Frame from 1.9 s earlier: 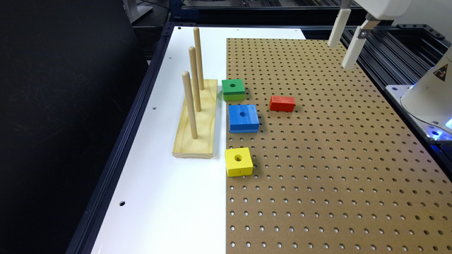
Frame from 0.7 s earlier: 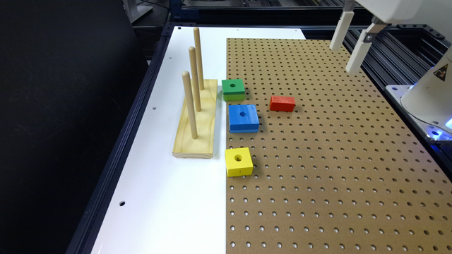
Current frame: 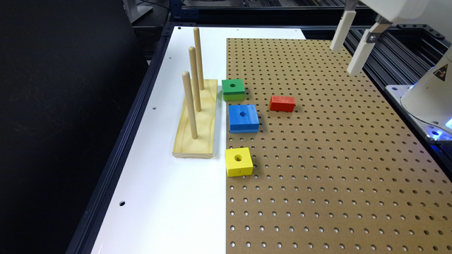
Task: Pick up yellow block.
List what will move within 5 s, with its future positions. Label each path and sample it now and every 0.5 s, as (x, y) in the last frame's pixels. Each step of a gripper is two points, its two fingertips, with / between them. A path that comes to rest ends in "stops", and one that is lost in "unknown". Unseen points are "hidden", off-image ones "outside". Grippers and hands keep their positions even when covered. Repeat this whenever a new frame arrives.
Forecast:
white two-finger gripper: (352, 73)/(335, 50) (346, 79)/(329, 54) (340, 84)/(323, 58) (336, 87)/(319, 59) (330, 91)/(313, 63) (325, 94)/(309, 65) (324, 95)/(308, 66) (319, 99)/(304, 69) (311, 103)/(297, 72) (304, 108)/(291, 76) (288, 111)/(278, 79)

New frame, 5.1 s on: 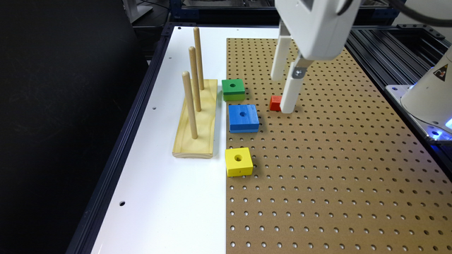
white two-finger gripper: (287, 111)/(276, 79) (278, 114)/(269, 81) (269, 116)/(261, 83) (266, 124)/(258, 90) (261, 136)/(254, 101) (258, 148)/(252, 112) (255, 157)/(249, 121) (250, 165)/(245, 130) (247, 172)/(243, 136) (244, 179)/(241, 142) (242, 178)/(239, 141)

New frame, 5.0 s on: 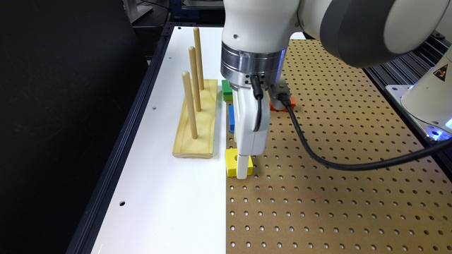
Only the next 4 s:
yellow block: (239, 162) (239, 162) (238, 161) (238, 161) (238, 160) (239, 150) (241, 135) (243, 121) (244, 111)
white two-finger gripper: (242, 178)/(239, 141) (241, 183)/(238, 147) (239, 180)/(238, 153) (239, 179)/(237, 157) (239, 178)/(237, 156) (239, 168)/(237, 145) (242, 154)/(239, 131) (244, 140)/(241, 117) (246, 131)/(243, 107)

